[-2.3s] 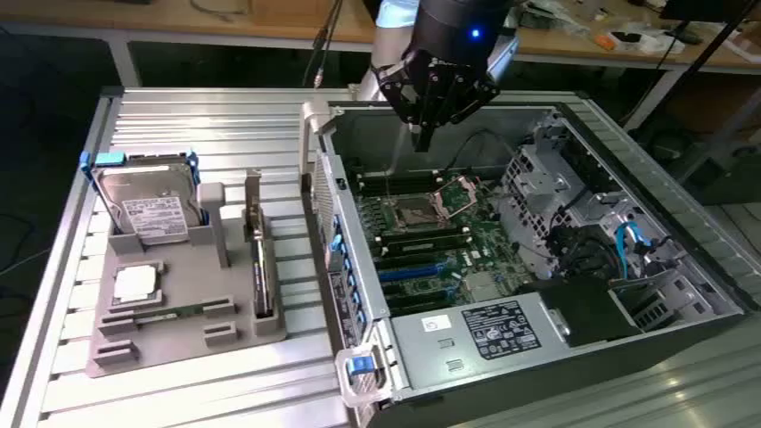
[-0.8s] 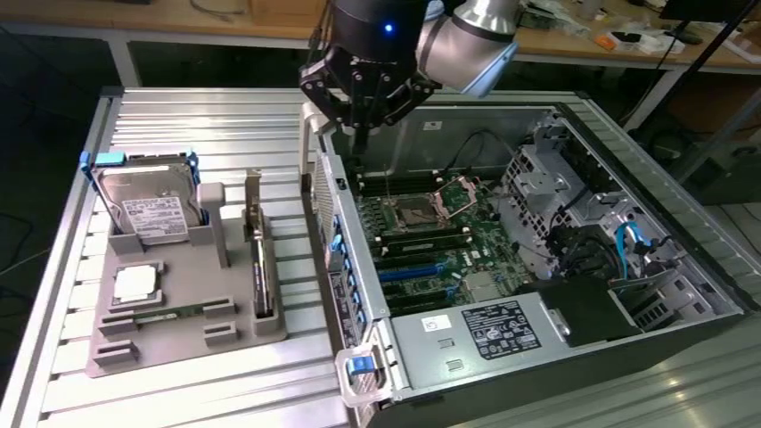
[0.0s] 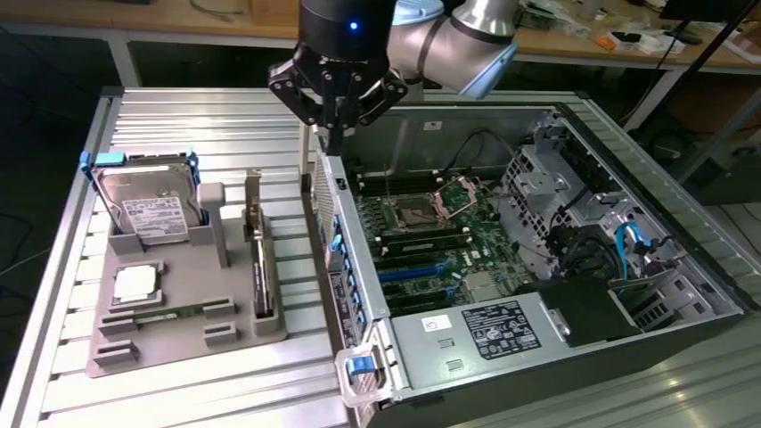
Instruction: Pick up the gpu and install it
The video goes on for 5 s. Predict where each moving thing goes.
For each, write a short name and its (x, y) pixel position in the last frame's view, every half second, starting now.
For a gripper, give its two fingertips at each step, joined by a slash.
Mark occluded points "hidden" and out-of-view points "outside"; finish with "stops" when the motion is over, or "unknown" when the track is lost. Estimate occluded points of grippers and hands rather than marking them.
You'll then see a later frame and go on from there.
gripper: (334, 149)/(333, 149) (317, 150)/(316, 150) (300, 151)/(300, 151) (283, 152)/(282, 152) (267, 152)/(266, 153) (251, 153)/(250, 153) (236, 154)/(236, 154) (236, 154)/(235, 154) (240, 154)/(232, 154) (243, 154)/(228, 154) (247, 154)/(224, 154)

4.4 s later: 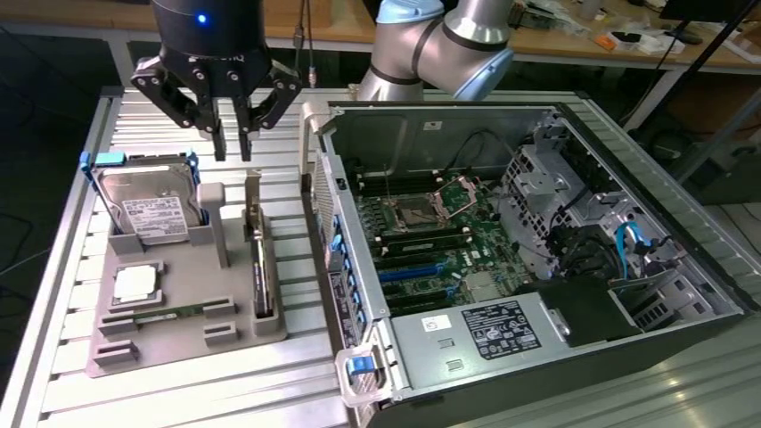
gripper: (243, 154)/(228, 154) (247, 154)/(224, 154) (251, 154)/(220, 154) (251, 158)/(220, 159) (251, 166)/(221, 168) (252, 175)/(222, 177) (252, 186)/(223, 188) (253, 196)/(224, 199) (258, 203)/(229, 206) (260, 210)/(232, 214) (262, 218)/(234, 221)

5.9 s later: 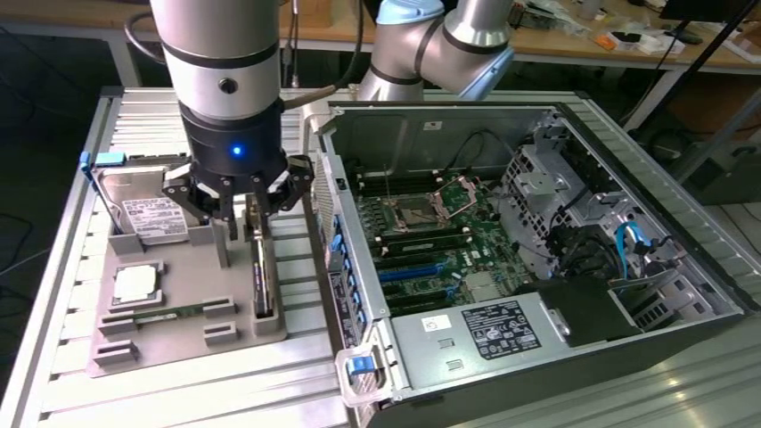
gripper: (265, 229)/(238, 233) (268, 234)/(241, 238) (270, 239)/(244, 243) (272, 244)/(246, 248) (273, 249)/(248, 253) (275, 254)/(250, 258) stops

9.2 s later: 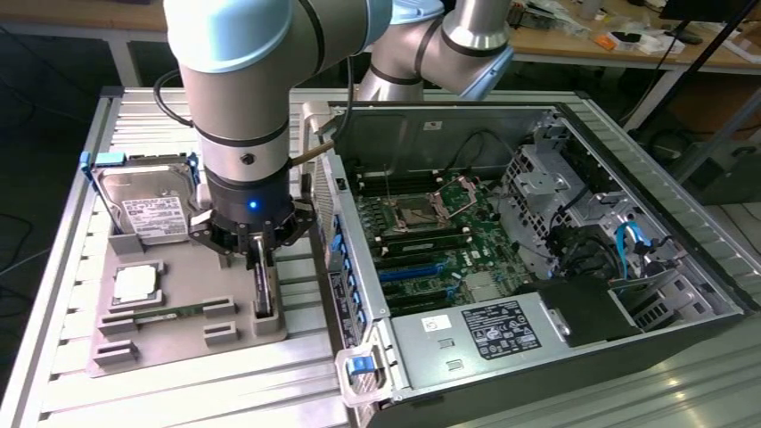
graphics card with metal bracket: (262, 263) (261, 257) (260, 250) (259, 243) (258, 236) (257, 228) (255, 216) (254, 199) (253, 184) (267, 175) (280, 166)
gripper: (269, 259)/(255, 261) (268, 253)/(254, 255) (268, 245)/(253, 247) (267, 236)/(252, 239) (266, 228)/(251, 230) (265, 216)/(249, 219) (264, 202)/(248, 204) (263, 185)/(245, 187) (262, 169)/(243, 171) (262, 151)/(243, 152) (283, 144)/(263, 145)

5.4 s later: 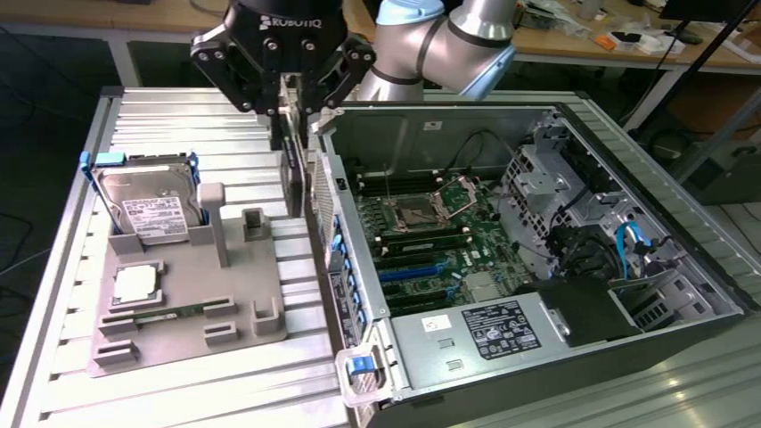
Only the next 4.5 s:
graphics card with metal bracket: (291, 158) (312, 156) (332, 155) (352, 153) (371, 151) (389, 149) (404, 146) (419, 143) (434, 140) (449, 138)
gripper: (299, 142)/(280, 143) (321, 139)/(303, 140) (338, 137)/(320, 138) (356, 134)/(338, 135) (373, 132)/(355, 133) (389, 130)/(373, 130) (406, 127)/(390, 128) (422, 125)/(406, 126) (437, 123)/(422, 123) (454, 120)/(438, 121)

